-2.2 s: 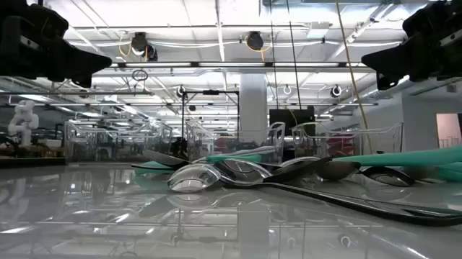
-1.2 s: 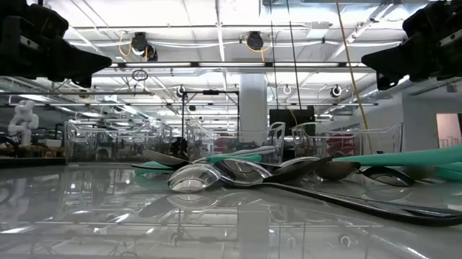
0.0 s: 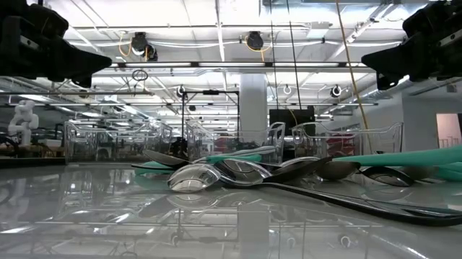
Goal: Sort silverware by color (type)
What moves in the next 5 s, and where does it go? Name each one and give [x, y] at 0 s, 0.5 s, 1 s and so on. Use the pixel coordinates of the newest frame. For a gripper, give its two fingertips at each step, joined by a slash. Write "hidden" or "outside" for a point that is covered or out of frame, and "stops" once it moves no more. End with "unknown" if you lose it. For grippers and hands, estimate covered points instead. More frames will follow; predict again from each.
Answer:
robot's left gripper: [112, 64]/[112, 64] [112, 64]/[112, 64] [112, 63]/[112, 63] [112, 63]/[112, 63] [112, 64]/[112, 64] [115, 47]/[115, 47] outside [156, 18]/[156, 18] [172, 58]/[172, 58] [181, 68]/[181, 68] [181, 67]/[181, 67]
robot's right gripper: [364, 71]/[364, 71] [363, 69]/[363, 69] [360, 17]/[360, 17] outside outside [324, 31]/[324, 31] [315, 60]/[315, 60] [310, 85]/[310, 85] [286, 93]/[285, 95] [262, 119]/[258, 121] [266, 151]/[261, 150]

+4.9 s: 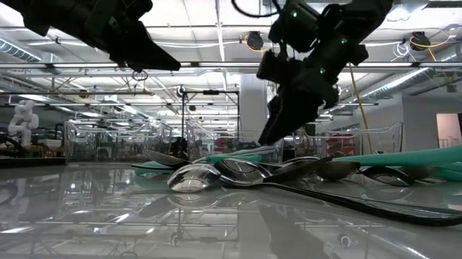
gray-handled utensil: [235, 154] [235, 154] [234, 155] [234, 158] [234, 159] [234, 159] [234, 160] [239, 150] [255, 110] [278, 85] [308, 81]
robot's right gripper: [266, 147]/[261, 147] [267, 153]/[264, 153] [263, 151]/[262, 151] [265, 152]/[262, 152] [266, 153]/[264, 153] [266, 153]/[263, 153] [267, 175]/[264, 173] [270, 163]/[269, 163] [295, 106]/[294, 106] [328, 89]/[326, 88] [350, 74]/[349, 73]

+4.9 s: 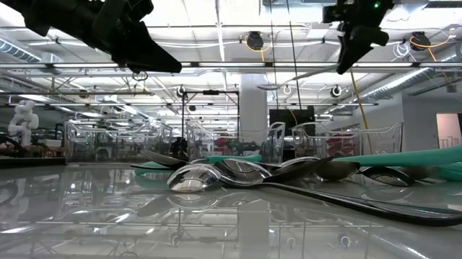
gray-handled utensil: [300, 77] [328, 94] [335, 119] [338, 133] [339, 144] [339, 154] [339, 154] [339, 154] hidden hidden hidden
teal-handled spoon: [398, 161] [398, 161] [398, 161] [398, 161] [398, 161] [398, 161] [398, 161] [398, 161] [396, 162] [393, 162] [368, 165]
robot's right gripper: [341, 71]/[340, 70] [361, 84]/[360, 83] [365, 101]/[364, 100] [367, 114]/[365, 113] [365, 119]/[363, 118] [354, 105]/[354, 103] [324, 83]/[324, 84] [307, 127]/[302, 124] [315, 149]/[304, 146] [317, 172]/[300, 167] [325, 179]/[313, 177]

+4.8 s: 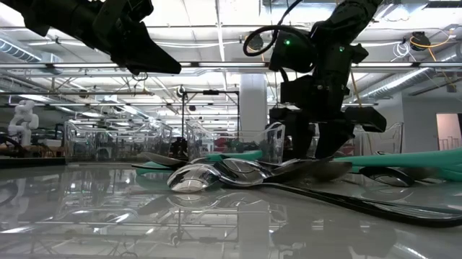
gray-handled spoon: [315, 165] [302, 163] [297, 158] [292, 149] [292, 142] [306, 132] [310, 97] [293, 48] [296, 37] [303, 52] [309, 67]
teal-handled spoon: [201, 158] [182, 160] [178, 161] stops
teal-handled spoon: [391, 163] [333, 168] [325, 167] [312, 165] [303, 165] [305, 168] stops
robot's right gripper: [318, 178]/[303, 174] [333, 181]/[328, 180] [328, 161]/[324, 161] [336, 137]/[333, 136] [333, 122]/[331, 121] [359, 116]/[357, 114] [352, 93]/[350, 91] [322, 54]/[321, 53] [322, 41]/[321, 40] [323, 42]/[323, 41] [326, 60]/[326, 59]

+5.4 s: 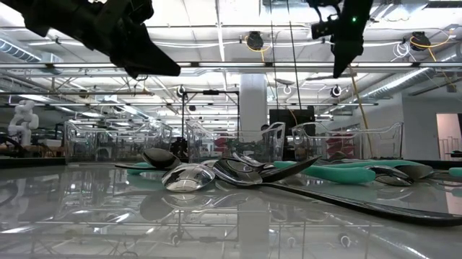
gray-handled spoon: [315, 78] [323, 109] [330, 127] [337, 137] [339, 146] [339, 153] stops
robot's left gripper: [181, 73]/[181, 71] [186, 71]/[186, 68] [181, 79]/[181, 77] [177, 83]/[177, 81] [178, 82]/[178, 80] [178, 83]/[178, 80] [177, 84]/[178, 82] [164, 109]/[165, 109] [187, 121]/[185, 123] [190, 135]/[182, 142] [188, 148]/[162, 155]
robot's right gripper: [336, 77]/[336, 76] [346, 104]/[346, 103] [351, 116]/[351, 115] [364, 127]/[364, 126] [365, 129]/[364, 128] [357, 114]/[357, 113] [324, 73]/[325, 74] [298, 72]/[295, 74] [300, 94]/[294, 94] [316, 111]/[310, 111] [330, 122]/[323, 122]

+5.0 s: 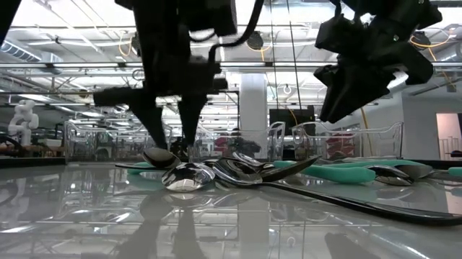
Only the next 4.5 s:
teal-handled spoon: [176, 161] [175, 161] [175, 161] [175, 161] [177, 161] [180, 161] [183, 161] [211, 119] [204, 79] [189, 61]
robot's left gripper: [188, 148]/[162, 155] [192, 159]/[167, 166] [196, 163]/[179, 167] [197, 159]/[178, 163] [204, 162]/[185, 166] [199, 179]/[180, 182] [191, 179]/[185, 180] [225, 113]/[222, 116] [205, 92]/[205, 94] [182, 70]/[183, 71]
robot's right gripper: [330, 122]/[323, 122] [334, 125]/[327, 125] [333, 126]/[327, 125] [333, 126]/[327, 125] [332, 125]/[326, 124] [331, 125]/[325, 124] [331, 125]/[325, 124] [302, 104]/[299, 104] [294, 103]/[294, 104] [284, 83]/[283, 85]

